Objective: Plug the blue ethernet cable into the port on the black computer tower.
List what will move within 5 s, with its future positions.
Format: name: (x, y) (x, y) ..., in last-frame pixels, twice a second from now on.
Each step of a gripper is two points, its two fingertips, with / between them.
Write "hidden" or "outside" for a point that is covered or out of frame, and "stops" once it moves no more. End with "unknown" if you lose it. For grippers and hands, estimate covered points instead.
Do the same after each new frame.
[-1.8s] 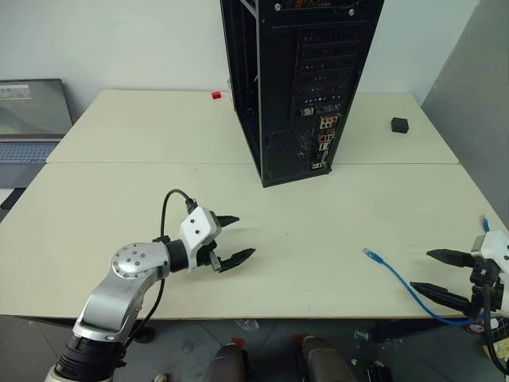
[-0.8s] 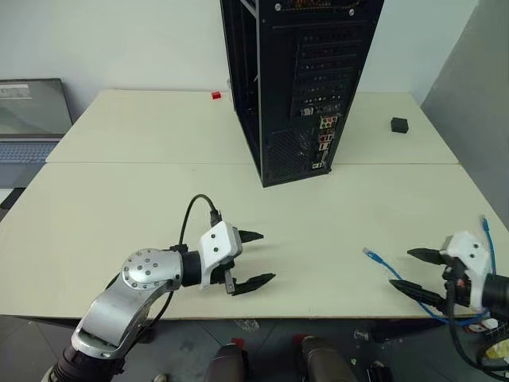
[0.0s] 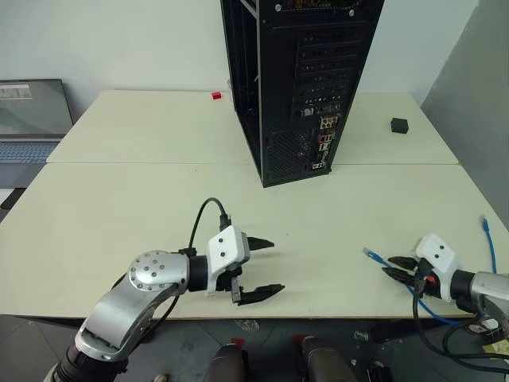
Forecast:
blue ethernet cable: (442, 282) (413, 266) (394, 260) (389, 261) (384, 262) (380, 256) (379, 249) (379, 247) (377, 249) (376, 251) (388, 238)
left gripper: (275, 244)/(285, 286) (285, 239)/(292, 278) (290, 240)/(294, 274) (293, 246)/(296, 268) (295, 252)/(297, 262) (294, 243)/(293, 252) (295, 230)/(291, 241) (295, 224)/(291, 235) (293, 225)/(288, 235) (293, 223)/(290, 242) (283, 196)/(293, 230)
right gripper: (387, 259)/(382, 268) (347, 251)/(345, 256) (320, 250)/(320, 255) (314, 250)/(314, 258) (308, 251)/(307, 261) (316, 236)/(312, 261) (308, 224)/(300, 251) (297, 226)/(290, 241) (296, 230)/(291, 237) (299, 228)/(295, 235) (328, 195)/(325, 201)

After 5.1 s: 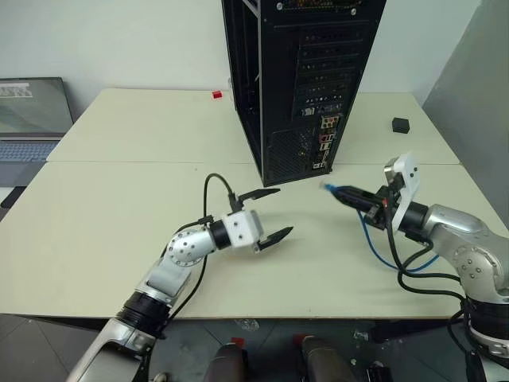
blue ethernet cable: (391, 235) (394, 216) (393, 212) (390, 207) (388, 207) (386, 206) (384, 205) stops
left gripper: (281, 189)/(293, 227) (285, 167)/(314, 194) (286, 166)/(316, 192) (287, 165)/(317, 190) (285, 164)/(315, 188) (284, 163)/(314, 188) (282, 163)/(311, 188) stops
right gripper: (335, 187)/(332, 193) (336, 158)/(332, 163) (336, 149)/(332, 154) (333, 141)/(329, 146) (331, 141)/(327, 146) (329, 140)/(325, 145) (325, 139)/(321, 144) stops

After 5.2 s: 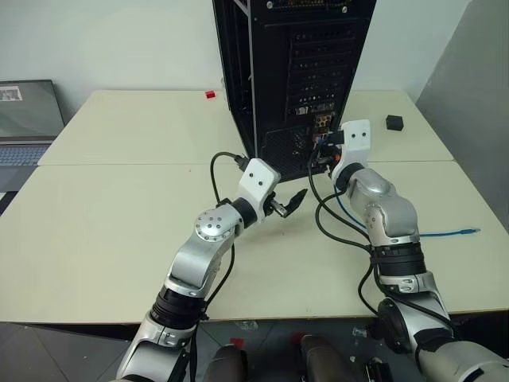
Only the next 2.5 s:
left gripper: (278, 164)/(308, 189) (278, 164)/(308, 189) (278, 164)/(307, 189) (276, 163)/(305, 189) (265, 160)/(292, 188) (256, 158)/(280, 184)
right gripper: (323, 139)/(319, 144) (322, 139)/(318, 144) (321, 137)/(316, 143) (323, 137)/(313, 146) (338, 141)/(321, 159) (375, 145)/(348, 169)

